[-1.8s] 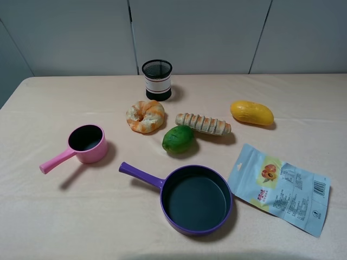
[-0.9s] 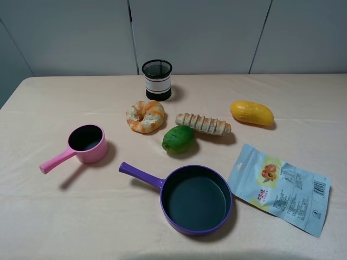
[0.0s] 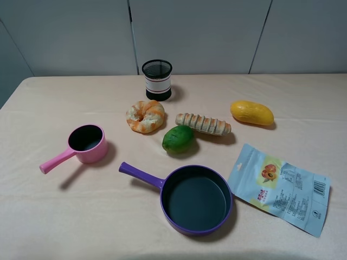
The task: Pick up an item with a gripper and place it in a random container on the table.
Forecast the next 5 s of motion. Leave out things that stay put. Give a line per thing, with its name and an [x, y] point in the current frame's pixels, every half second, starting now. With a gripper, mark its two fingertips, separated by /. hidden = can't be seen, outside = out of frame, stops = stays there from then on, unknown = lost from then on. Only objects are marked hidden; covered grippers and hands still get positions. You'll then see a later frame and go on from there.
black robot gripper: outside outside [23, 95]/[27, 84] [56, 94]/[61, 84] [99, 104]/[103, 95] [142, 113]/[145, 107] [171, 129]/[170, 121] [184, 141]/[174, 126] [188, 148]/[174, 128] [191, 154]/[174, 131] [189, 155]/[176, 133]

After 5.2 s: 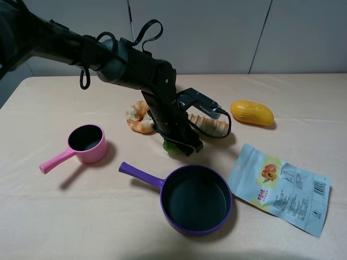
green lime: [178, 142] [177, 137] [176, 131] [170, 126] [161, 123] [154, 123] [163, 140] [174, 158] [186, 176] [188, 187] [185, 194]
long ridged bread roll: [202, 125] [202, 129] [201, 132] stops
black robot gripper: [188, 155]/[177, 134] [188, 150]/[176, 130] [189, 145]/[175, 125] [184, 141]/[169, 120] [177, 139]/[161, 116] [171, 141]/[154, 116] [181, 160]/[163, 132] [194, 178]/[175, 149] [207, 196]/[187, 166] [212, 207]/[189, 176] [211, 214]/[186, 179]

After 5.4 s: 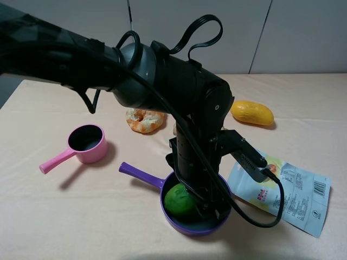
green lime: [183, 199] [191, 195] stops
black robot gripper: [211, 219]/[183, 183] [215, 209]/[190, 175] [201, 181]/[190, 167] [179, 155]/[169, 145] [119, 168]/[108, 161] outside outside outside outside outside outside

